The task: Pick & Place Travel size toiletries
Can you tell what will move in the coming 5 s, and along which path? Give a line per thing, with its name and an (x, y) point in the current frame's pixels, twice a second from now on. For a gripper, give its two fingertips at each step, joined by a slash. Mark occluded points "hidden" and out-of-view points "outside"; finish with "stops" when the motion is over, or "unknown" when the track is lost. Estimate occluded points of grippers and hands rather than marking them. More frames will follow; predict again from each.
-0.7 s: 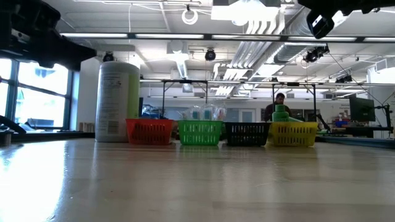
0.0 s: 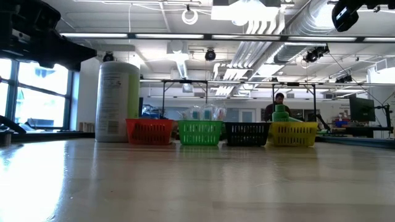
robot's right gripper: outside outside outside outside (323, 22)/(322, 23) (319, 41)/(318, 41) (317, 51)/(317, 51) stops

